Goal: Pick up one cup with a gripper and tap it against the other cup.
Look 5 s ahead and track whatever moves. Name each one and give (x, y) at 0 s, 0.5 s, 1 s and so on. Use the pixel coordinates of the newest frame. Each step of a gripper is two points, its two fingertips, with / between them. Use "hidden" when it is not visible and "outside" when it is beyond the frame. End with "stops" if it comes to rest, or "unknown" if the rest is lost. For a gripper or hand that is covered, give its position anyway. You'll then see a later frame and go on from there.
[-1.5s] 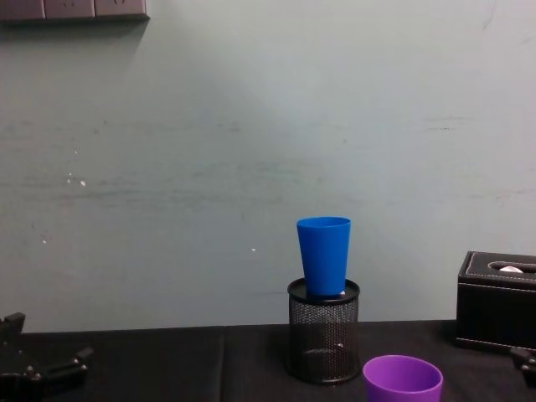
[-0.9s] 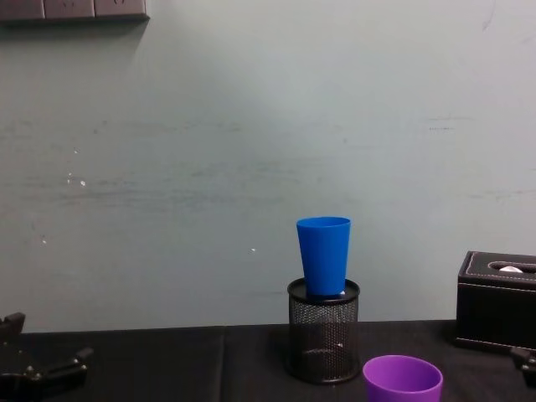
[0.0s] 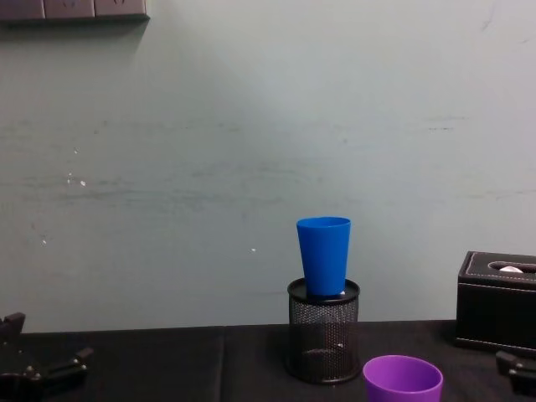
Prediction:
robot's right gripper: (503, 363)/outside (478, 380)/outside (455, 383)/(514, 339) (432, 377)/(491, 335) (409, 393)/(467, 351) outside/(460, 367) outside/(446, 376) outside/(429, 369) outside/(419, 371) outside/(414, 373) outside/(412, 374)

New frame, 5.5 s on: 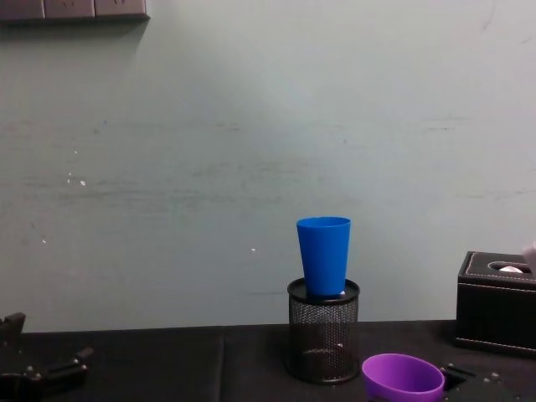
purple plastic cup: (401, 400) (401, 400) (406, 379) (413, 361) (420, 343) (408, 344) (400, 330) (396, 308) (388, 282) (376, 265) (366, 255)
robot's right gripper: outside/(412, 374) outside/(412, 374) (377, 369)/(418, 343) (389, 329)/(431, 306) (391, 325)/(434, 302) (378, 334)/(420, 311) (371, 318)/(412, 296) (370, 298)/(410, 279) (364, 267)/(403, 252) (352, 252)/(390, 238) (342, 242)/(380, 228)

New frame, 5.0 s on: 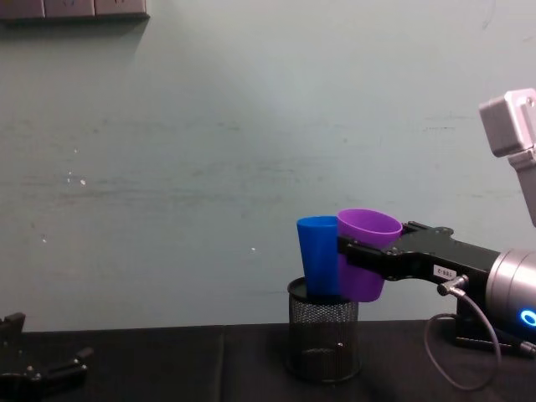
purple plastic cup: (366, 255) (360, 252) (355, 249) (351, 248) (357, 252) (362, 258) (368, 267) (386, 281) (405, 309) (420, 339) (423, 355)
robot's right gripper: (342, 242)/(380, 228) (336, 240)/(373, 225) (330, 240)/(366, 225) (328, 236)/(364, 221) (338, 243)/(374, 228) (338, 245)/(375, 229) (343, 253)/(381, 237) (360, 266)/(399, 249) (376, 294)/(416, 275) (391, 325)/(430, 303) (394, 342)/(432, 319)

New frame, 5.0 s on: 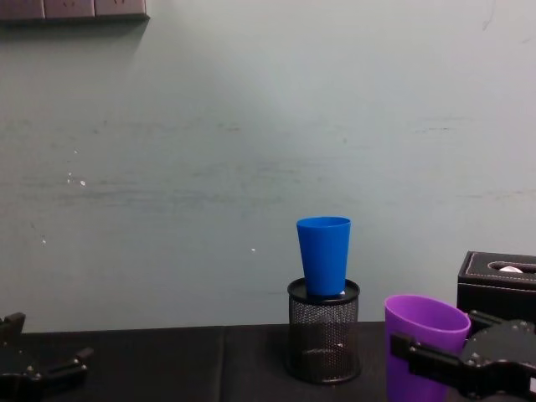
purple plastic cup: (423, 355) (420, 372) (417, 389) (414, 400) stops
robot's right gripper: (394, 342)/(432, 319) (391, 363)/(428, 339) (389, 384)/(426, 359) (388, 397)/(424, 372) (387, 398)/(424, 373) (387, 397)/(424, 373) (387, 397)/(424, 372) (388, 397)/(424, 372) (384, 400)/(429, 370) outside/(432, 369) (384, 387)/(434, 355)

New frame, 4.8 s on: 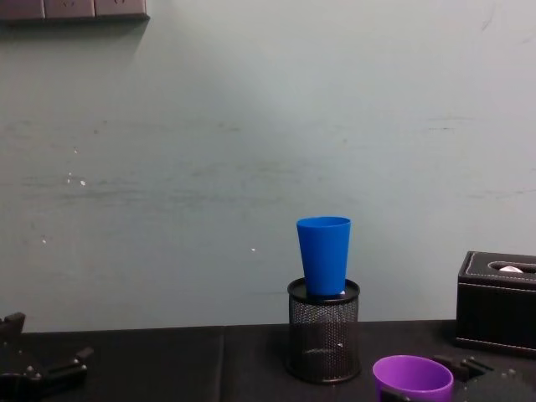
robot's right gripper: (383, 398)/(433, 364) (384, 369)/(435, 339) (389, 342)/(440, 315) (389, 341)/(440, 314) (391, 341)/(443, 315) (417, 324)/(474, 304) (447, 316)/(509, 303) (456, 325)/(519, 311) (460, 347)/(523, 332) (459, 374)/(520, 359) (457, 385)/(519, 370)

